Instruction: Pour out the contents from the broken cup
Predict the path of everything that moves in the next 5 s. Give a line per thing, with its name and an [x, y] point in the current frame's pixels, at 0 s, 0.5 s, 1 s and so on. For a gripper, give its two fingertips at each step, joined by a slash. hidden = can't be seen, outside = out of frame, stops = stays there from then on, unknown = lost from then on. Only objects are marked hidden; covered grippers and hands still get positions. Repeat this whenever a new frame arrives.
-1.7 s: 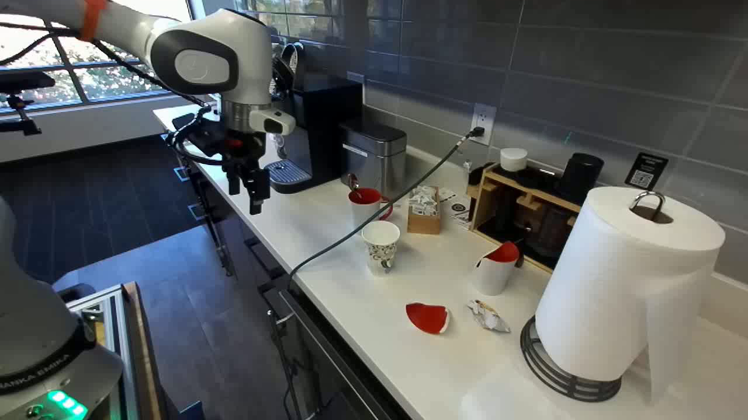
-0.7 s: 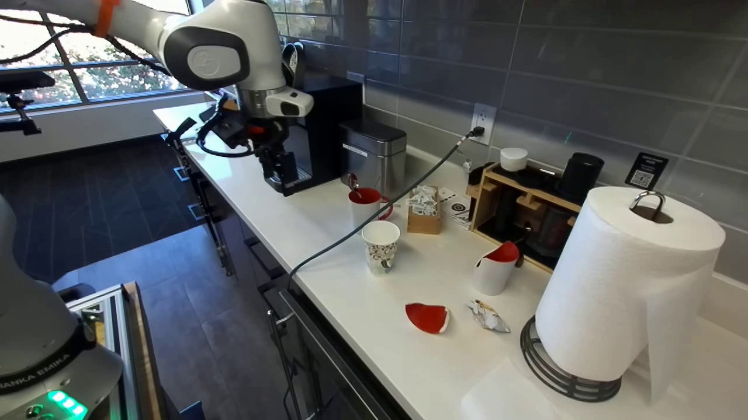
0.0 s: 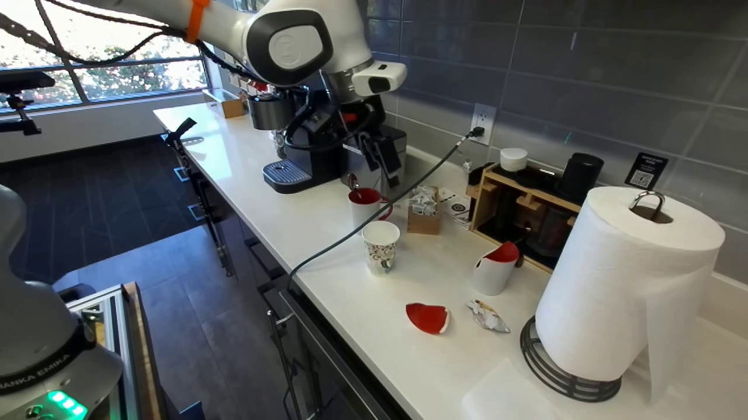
gripper: [395, 186]/[376, 171] [407, 193]/[394, 176] [444, 224]/[443, 201] [478, 248]/[467, 224] [484, 247]/[467, 224] [500, 258]/[479, 235] [506, 277]/[486, 253] [497, 281]/[487, 264] [492, 271]/[487, 259] [500, 273]/[492, 245] [496, 275]/[486, 253]

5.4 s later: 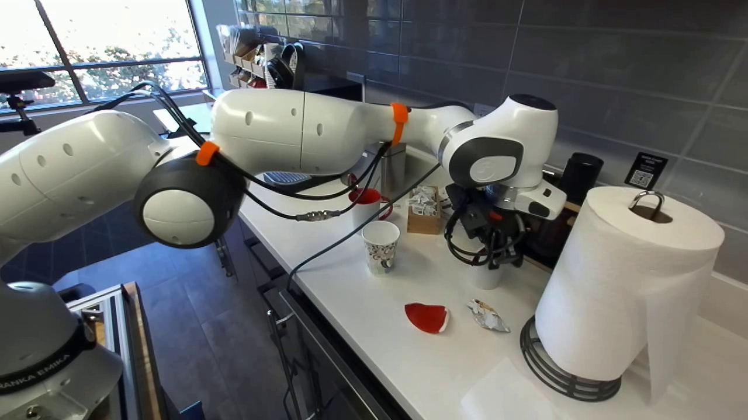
broken white mug with red interior: [490, 264] [493, 261] [523, 253] [535, 243] [532, 233] [513, 248] [486, 250] [477, 255] [486, 252] [486, 253] [479, 254]
gripper: [494, 270]/[489, 262] [497, 266]/[495, 263] [541, 248]/[538, 246] [540, 244]/[536, 242] [544, 230]/[540, 228] [529, 241]/[525, 239] [491, 253]/[487, 250] [490, 246]/[486, 244] [498, 238]/[494, 238] [491, 230]/[488, 232] [480, 222]/[477, 225]

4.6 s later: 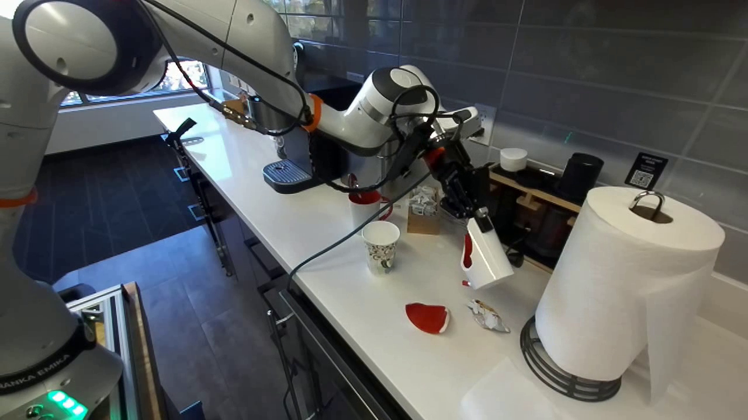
broken white mug with red interior: [484, 254] [477, 254] [479, 252] [482, 250] [485, 247] [494, 246] [499, 240] [488, 238] [470, 239] [452, 239] [462, 232]
patterned paper cup: [381, 246] [381, 246] [386, 246] [392, 245] [397, 245] [411, 252] stops
short red ceramic shard: hidden hidden hidden hidden hidden [445, 282] [455, 298] [463, 312] [466, 318] [470, 324] [471, 325]
curved red ceramic shard: hidden hidden hidden hidden hidden hidden [445, 266] [446, 272] [446, 283] [446, 293] [448, 296]
gripper: [489, 230]/[485, 232] [478, 220]/[475, 223] [482, 209]/[479, 213] [485, 201]/[482, 206] [482, 212]/[479, 216] [489, 216]/[485, 220] [496, 203]/[493, 207] [492, 206]/[489, 209] [482, 221]/[478, 223] [469, 228]/[465, 228] [463, 230]/[460, 229]

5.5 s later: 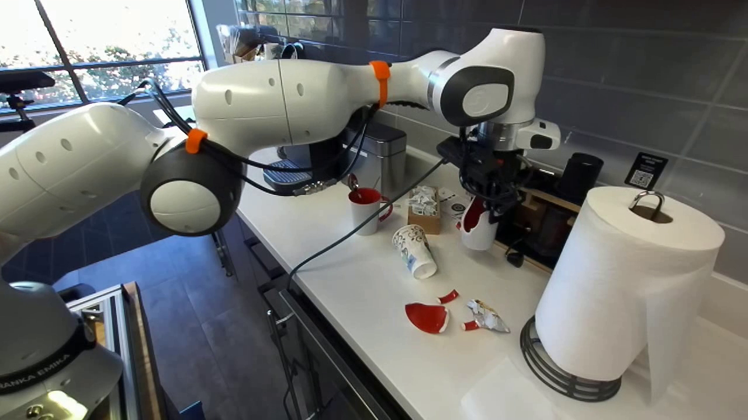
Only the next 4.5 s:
broken white mug with red interior: [478, 223] [506, 232] [515, 256] [501, 263] stops
gripper: [494, 223]/[491, 221] [530, 229]/[527, 226] [526, 257]/[523, 254] [513, 266]/[510, 263] [513, 268]/[504, 259] [523, 256]/[500, 230] [502, 225]/[468, 196] [489, 216]/[454, 187] [514, 220]/[474, 187] [565, 238]/[511, 195]

